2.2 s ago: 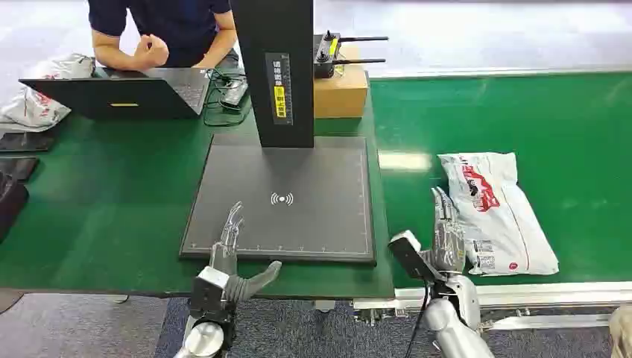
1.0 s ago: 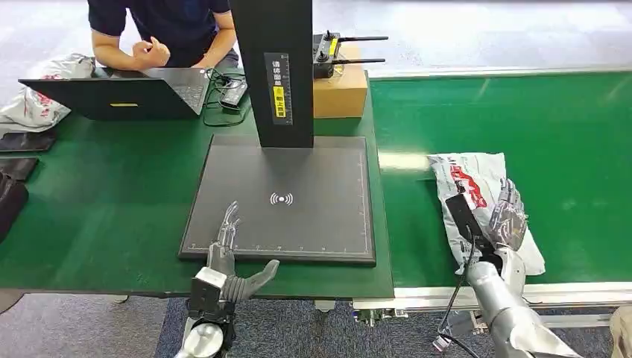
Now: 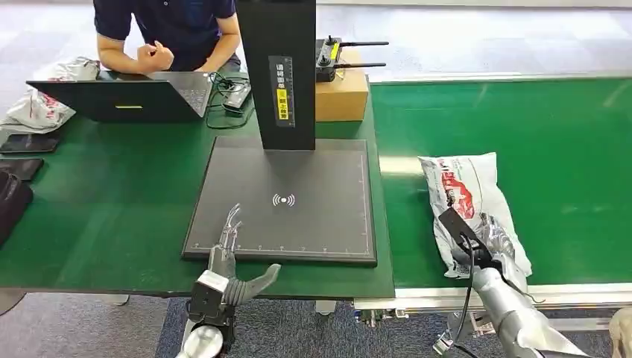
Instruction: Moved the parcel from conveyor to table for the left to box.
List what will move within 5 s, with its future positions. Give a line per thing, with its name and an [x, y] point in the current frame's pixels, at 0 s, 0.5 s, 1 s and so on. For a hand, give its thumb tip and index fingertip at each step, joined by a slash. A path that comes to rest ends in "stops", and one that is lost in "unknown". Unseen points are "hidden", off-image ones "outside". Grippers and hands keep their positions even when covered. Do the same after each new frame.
white plastic parcel with red print: [473, 216] [464, 211] [455, 207] [431, 190] [396, 164] [330, 160] [290, 183] [285, 194] [287, 199] stops
right robot hand: [457, 252]/[483, 216] [451, 242]/[473, 213] [444, 232]/[463, 210] [429, 223]/[444, 196] [407, 215]/[418, 175] [353, 211]/[355, 172] [315, 219]/[310, 176] [306, 225]/[297, 169] [313, 227]/[310, 164] [334, 226]/[356, 166] [355, 225]/[401, 168]
human hand on the left: [156, 42]/[153, 49] [156, 41]/[153, 49] [155, 40]/[152, 49] [155, 38]/[152, 47] [156, 36]/[153, 45] [157, 35]/[154, 45] [154, 37]/[155, 43] [152, 38]/[154, 43] [156, 43]/[158, 48] [165, 54]/[170, 60] [174, 64]/[181, 71]

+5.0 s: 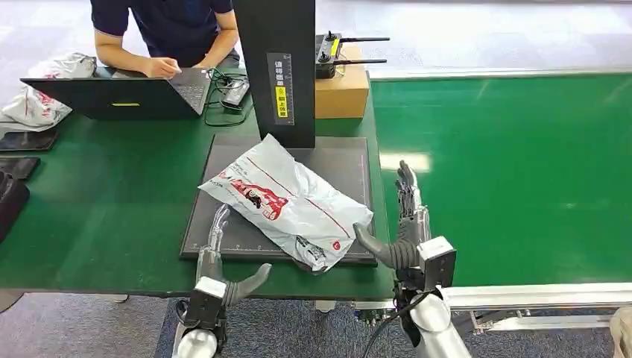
white plastic parcel with red print: [287, 203] [287, 203] [287, 203] [287, 203] [286, 202] [282, 192] [250, 168] [147, 127] [44, 87] [23, 119] [77, 217]
left robot hand: [269, 265]/[227, 206] [269, 257]/[240, 192] [279, 231]/[272, 169] [289, 217]/[305, 173] [281, 214]/[293, 184] [270, 200]/[275, 177] [237, 178]/[237, 151] [142, 152]/[131, 126] [47, 127]/[25, 101] [17, 131]/[2, 104] [55, 137]/[13, 100]
right robot hand: [355, 225]/[401, 168] [343, 262]/[378, 193] [342, 281]/[375, 209] [354, 292]/[389, 219] [356, 291]/[392, 219] [354, 293]/[388, 221] [351, 296]/[386, 225] [350, 291]/[387, 223] [350, 286]/[387, 221] [352, 286]/[391, 220] [356, 290]/[396, 224]

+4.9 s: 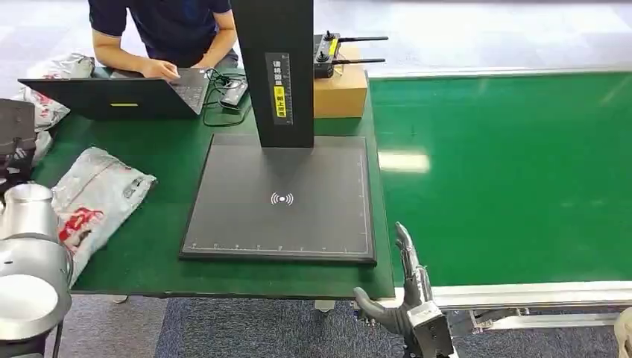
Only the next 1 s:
left robot hand: [47, 138]/[10, 102] [86, 133]/[25, 95] [180, 201]/[123, 154]

